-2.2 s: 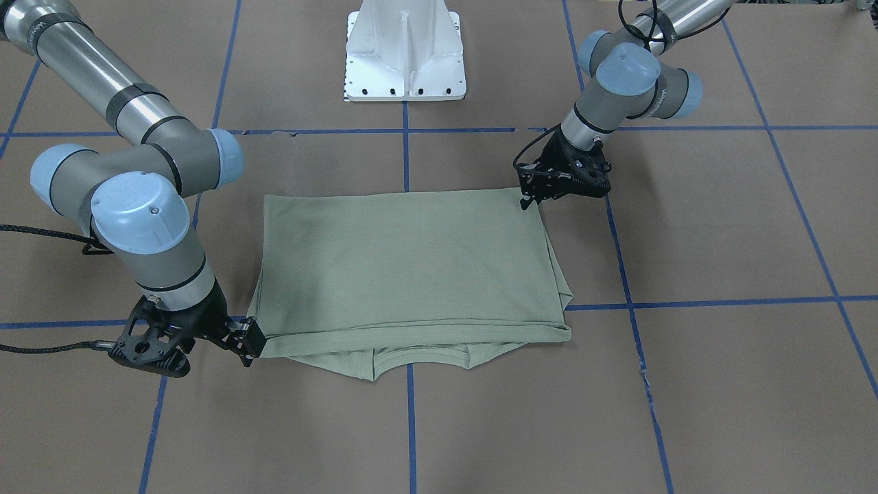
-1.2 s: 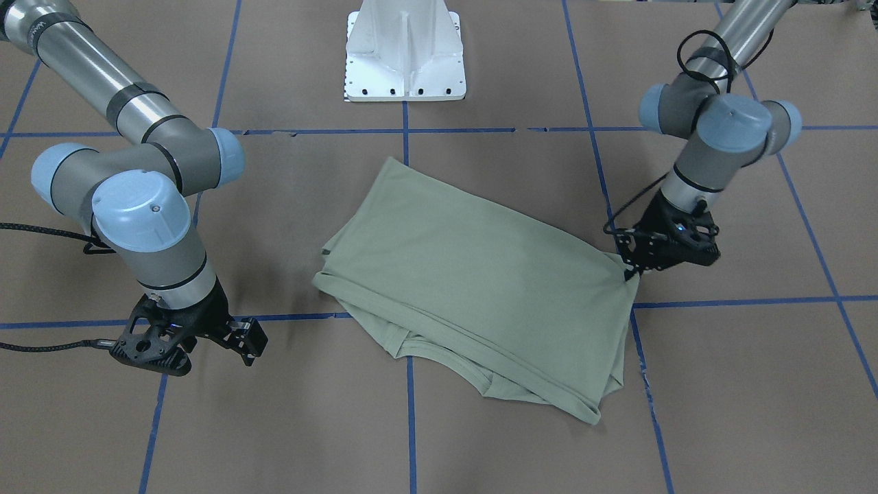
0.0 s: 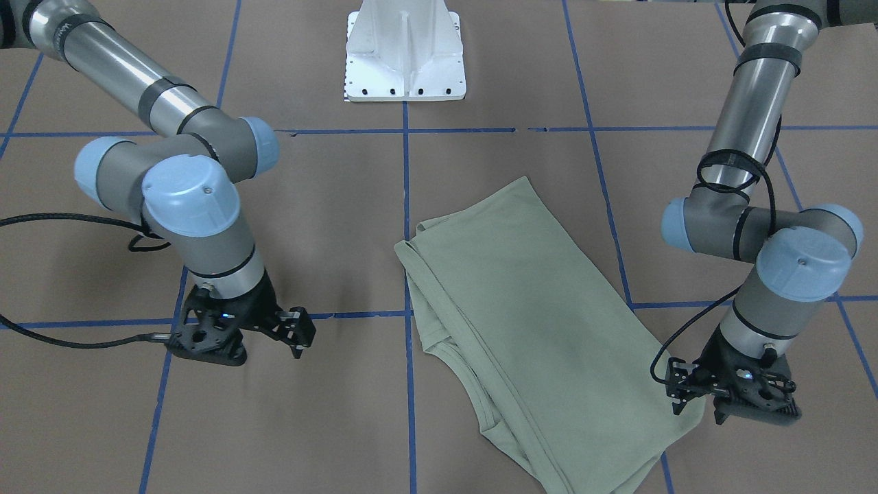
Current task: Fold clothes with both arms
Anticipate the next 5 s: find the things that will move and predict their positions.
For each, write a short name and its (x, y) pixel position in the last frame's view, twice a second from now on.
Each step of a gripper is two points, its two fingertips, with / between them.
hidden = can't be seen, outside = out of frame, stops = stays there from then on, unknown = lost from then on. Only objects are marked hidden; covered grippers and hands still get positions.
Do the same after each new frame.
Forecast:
green shirt: (545, 343) (545, 343) (545, 343) (545, 343) (545, 343) (545, 343) (545, 343) (545, 343) (545, 343) (489, 330) (444, 315)
robot's left gripper: (711, 417)/(675, 408) (722, 407)/(664, 390) (722, 403)/(666, 386) stops
robot's right gripper: (312, 351)/(257, 343) (405, 347)/(352, 342) (436, 343)/(389, 339) (448, 340)/(405, 338) (447, 341)/(409, 340) (443, 341)/(414, 340) (441, 341)/(415, 340) (432, 340)/(429, 340) (426, 340)/(424, 340) (365, 304)/(363, 304) (339, 229)/(337, 230)

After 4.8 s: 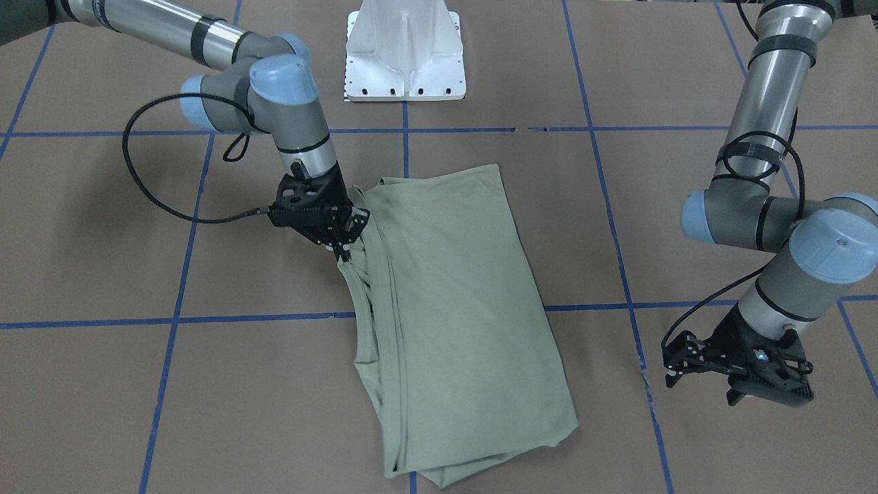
green shirt: (456, 322) (432, 307) (424, 302) stops
robot's right gripper: (346, 261)/(344, 261) (338, 221)/(336, 221) (327, 237)/(308, 237) (373, 249)/(322, 247) (398, 246)/(350, 243) (386, 236)/(340, 234) (366, 235)/(321, 233) (312, 227)/(265, 226) (299, 233)/(250, 235) (356, 283)/(305, 287) (365, 308)/(314, 312)

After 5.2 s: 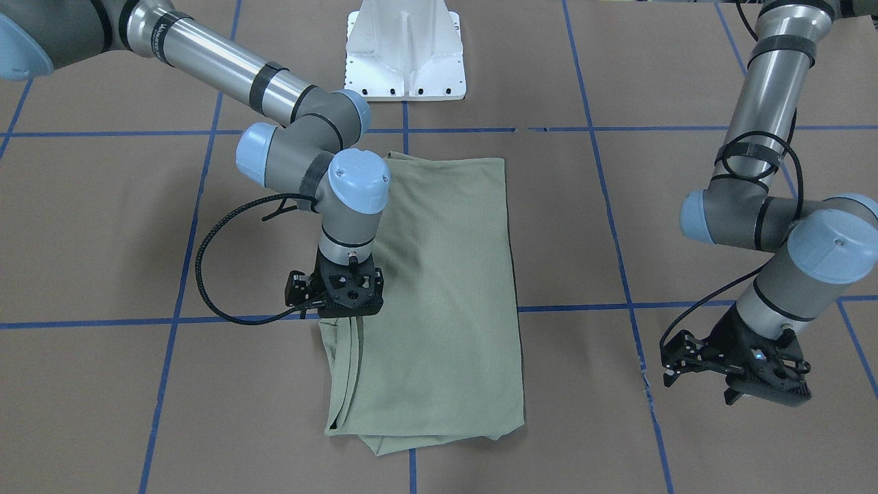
robot's left gripper: (722, 400)/(666, 383) (721, 400)/(665, 383) (700, 388)/(645, 372) (626, 301)/(581, 286) (564, 191)/(527, 178) (526, 165)/(495, 160) (514, 176)/(489, 174) (506, 172)/(481, 171) (495, 167)/(472, 165) (488, 169)/(478, 168) (482, 168)/(481, 168)
robot's right gripper: (355, 312)/(305, 315) (293, 329)/(240, 335) (282, 337)/(224, 344) (316, 280)/(264, 281) (352, 184)/(308, 181) (361, 157)/(326, 159) (358, 158)/(323, 160) stops

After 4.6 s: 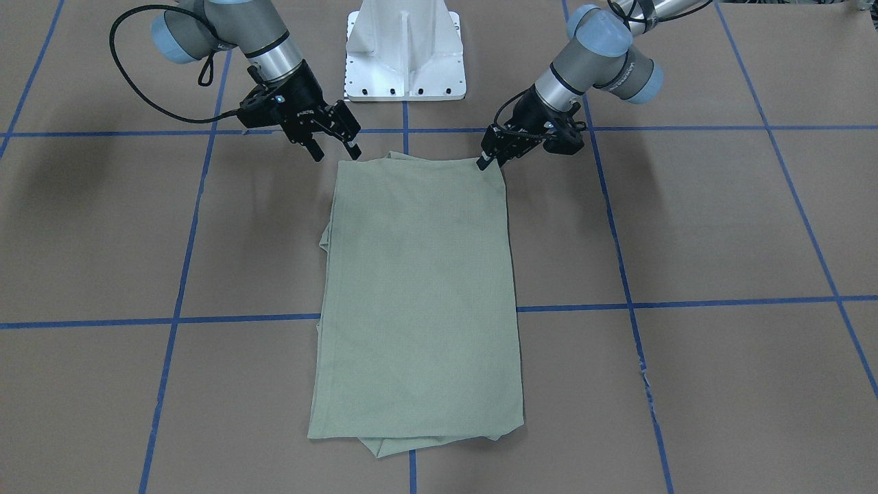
green shirt: (418, 302) (418, 302) (418, 302) (418, 302) (418, 302) (418, 302) (418, 294) (417, 280) (416, 266) (408, 203) (407, 220)
robot's left gripper: (489, 169)/(478, 168) (481, 167)/(480, 167) (479, 165)/(478, 164) (479, 164)/(478, 164) (479, 163)/(478, 163) (480, 163)/(479, 163) (480, 163)/(479, 163) (478, 162)/(477, 162) (470, 125)/(469, 124) (467, 50)/(466, 49) (459, 132)/(457, 132)
robot's right gripper: (357, 159)/(322, 161) (366, 165)/(334, 158) (377, 170)/(348, 156) (382, 176)/(353, 161) (384, 182)/(356, 167) (386, 184)/(358, 169) (384, 184)/(369, 175) (383, 181)/(376, 177) (375, 146)/(374, 145) (359, 74)/(358, 73) (355, 126)/(353, 125)

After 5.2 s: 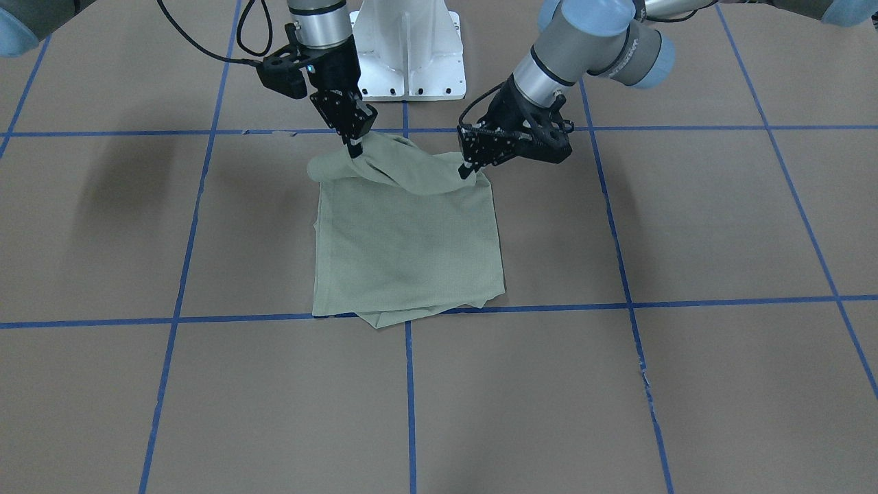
green shirt: (407, 233) (408, 241) (408, 249) (409, 255) stops
robot's left gripper: (461, 171)/(460, 171) (483, 243)/(482, 243) (499, 275)/(498, 275) (499, 279)/(494, 279) (553, 287)/(508, 278) (570, 290)/(523, 279) (572, 290)/(525, 279) (572, 289)/(524, 278) (548, 278)/(502, 270) (521, 267)/(476, 261) (517, 286)/(471, 284)
robot's right gripper: (356, 153)/(354, 152) (372, 227)/(370, 226) (370, 271)/(368, 269) (377, 290)/(360, 279) (403, 280)/(361, 260) (419, 240)/(374, 231) (387, 284)/(341, 273) (308, 368)/(257, 350) (276, 390)/(217, 377) stops

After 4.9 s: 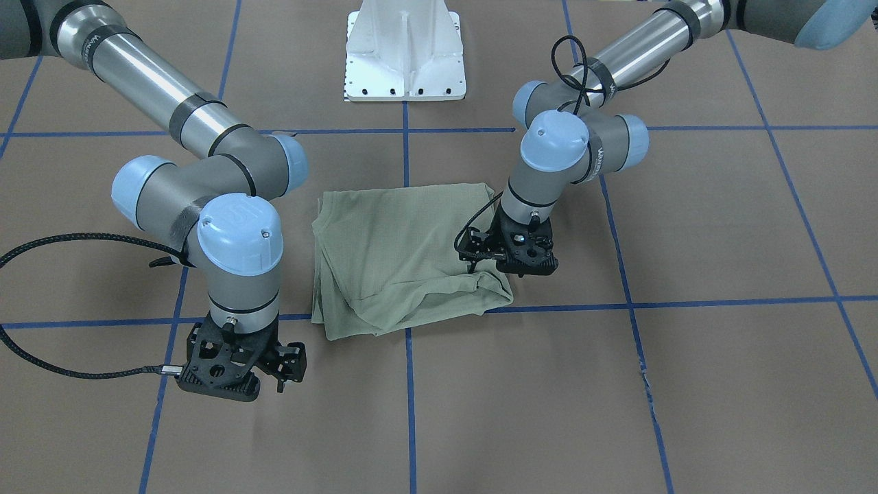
robot's left gripper: (516, 279)/(470, 276) (537, 309)/(490, 311) (591, 344)/(539, 346) (702, 349)/(640, 339) outside/(846, 299) outside outside outside outside stops
robot's right gripper: (279, 386)/(220, 375) (279, 385)/(219, 374) (277, 377)/(217, 368) (156, 366)/(88, 368) outside outside outside outside stops

